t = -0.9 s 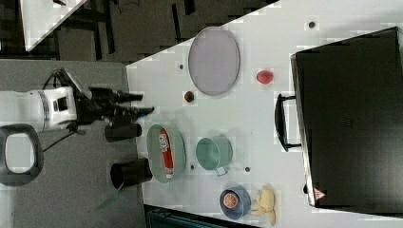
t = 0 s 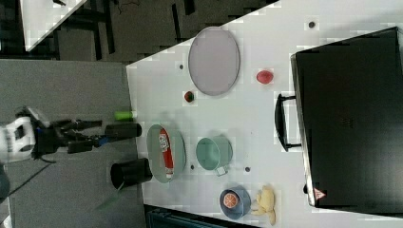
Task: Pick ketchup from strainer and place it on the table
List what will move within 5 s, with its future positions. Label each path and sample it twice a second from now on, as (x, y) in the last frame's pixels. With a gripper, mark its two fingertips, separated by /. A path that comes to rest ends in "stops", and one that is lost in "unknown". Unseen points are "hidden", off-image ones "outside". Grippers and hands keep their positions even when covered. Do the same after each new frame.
red ketchup bottle: (166, 152) (166, 152) (166, 152) (166, 151) (166, 151) (161, 151) (152, 150) (119, 144) (144, 119) (183, 100) (212, 101)
black robot gripper: (111, 139)/(102, 123) (122, 145)/(113, 137) (134, 151)/(124, 150) (150, 151)/(141, 152) (168, 149)/(161, 150) (168, 150)/(160, 150) (162, 151)/(152, 152) (131, 145)/(121, 147) (156, 123)/(147, 124) (196, 106)/(187, 107) (225, 108)/(215, 108)

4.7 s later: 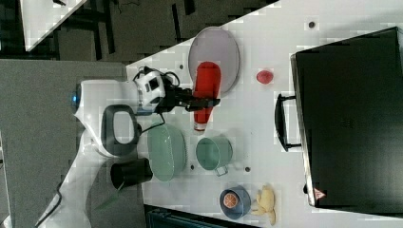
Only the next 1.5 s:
red ketchup bottle: (206, 94) (217, 107) (228, 119) (238, 130)
black robot gripper: (220, 101)/(210, 102) (229, 113)/(219, 113) (238, 124)/(228, 123) (246, 134)/(236, 133)

